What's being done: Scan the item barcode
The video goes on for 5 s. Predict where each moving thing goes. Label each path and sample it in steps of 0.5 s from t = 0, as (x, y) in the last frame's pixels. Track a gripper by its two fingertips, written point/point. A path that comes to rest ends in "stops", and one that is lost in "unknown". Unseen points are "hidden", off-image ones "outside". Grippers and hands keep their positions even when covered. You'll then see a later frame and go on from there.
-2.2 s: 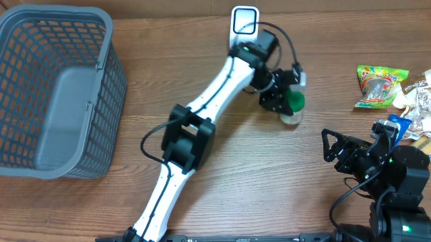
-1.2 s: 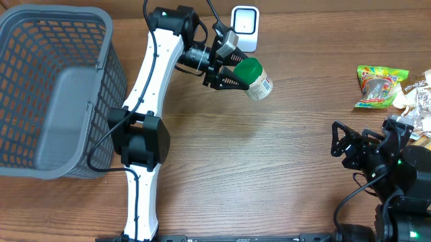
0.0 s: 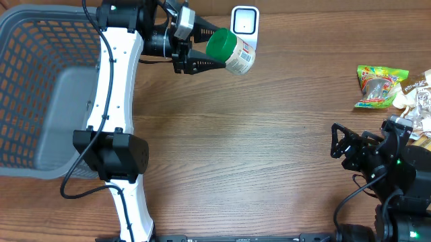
jar with green lid: (231, 52) (247, 33) (257, 13) hidden hidden (242, 3) (246, 5) (251, 8) hidden (345, 103) (356, 124)
robot's left gripper: (227, 38)/(225, 57) (257, 23)/(262, 42) outside/(234, 6) outside/(237, 8) outside outside/(247, 5) outside/(247, 13) (264, 6)/(261, 21) (318, 43)/(318, 63) (350, 90)/(349, 110) (359, 121)/(358, 139)
robot's right gripper: (333, 125)/(362, 132) (333, 126)/(362, 133) (333, 127)/(361, 134) (333, 127)/(361, 134) (330, 127)/(358, 134) (330, 126)/(358, 132) (330, 126)/(358, 132) (344, 119)/(378, 129) (405, 132)/outside outside outside

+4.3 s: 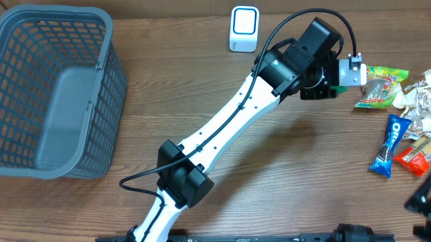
jar with green lid: (333, 83) (363, 132) (345, 113) (336, 108) (331, 109) stops
robot's left gripper: (336, 72)/(337, 92) (368, 121)/(366, 139) (344, 99)/(346, 116) (334, 99)/(336, 115) (331, 95)/(336, 121) (332, 90)/(339, 121) (287, 63)/(301, 98) (220, 39)/(246, 63) (202, 39)/(231, 65) (192, 37)/(223, 61) (192, 37)/(223, 62)
robot's right gripper: outside outside outside (428, 171)/outside (427, 170)/outside (425, 171)/outside (409, 164)/outside (363, 122)/(391, 148) (329, 110)/(356, 130) (316, 103)/(343, 118) (316, 102)/(345, 116)

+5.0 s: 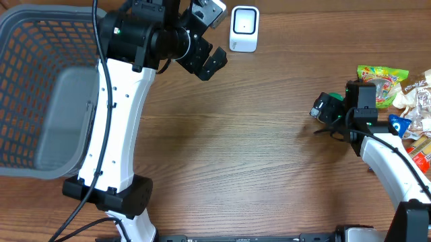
jar with green lid: (331, 109) (331, 109) (331, 109) (340, 111) (368, 121) (385, 133) (393, 138) stops
blue Oreo pack: (390, 146) (390, 146) (390, 146) (390, 146) (392, 148) (402, 158) (405, 162) stops
red and tan packet: (418, 154) (418, 154) (418, 154) (418, 154) (419, 155) (424, 161) stops
robot's left gripper: (192, 37)/(223, 62) (195, 36)/(225, 61) (195, 36)/(225, 61) (195, 36)/(225, 61) (195, 35)/(226, 60) (196, 33)/(226, 58) (196, 33)/(226, 58) (196, 33)/(226, 58) (167, 33)/(197, 58) (123, 105)/(168, 139) (140, 137)/(177, 157)
robot's right gripper: (316, 102)/(345, 116) (316, 102)/(344, 115) (323, 98)/(345, 109) (333, 101)/(353, 111) (382, 112)/(400, 129) (415, 122)/(429, 143) (406, 116)/(424, 142) (425, 76)/outside (327, 78)/(370, 85) (331, 80)/(375, 89) (326, 81)/(370, 88)

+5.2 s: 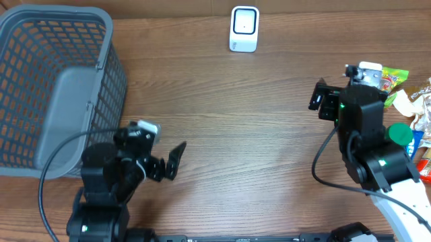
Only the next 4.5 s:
robot's left gripper: (147, 129)/(182, 142) (152, 117)/(184, 120) (149, 126)/(180, 133) (131, 139)/(166, 141) (133, 142)/(167, 143) stops
robot's right gripper: (321, 82)/(363, 88) (311, 87)/(350, 91) (308, 89)/(347, 93) (308, 89)/(347, 93) (308, 89)/(347, 93) (309, 95)/(347, 98) (338, 96)/(374, 106) (342, 121)/(381, 126) (328, 134)/(365, 134) (328, 134)/(365, 134)

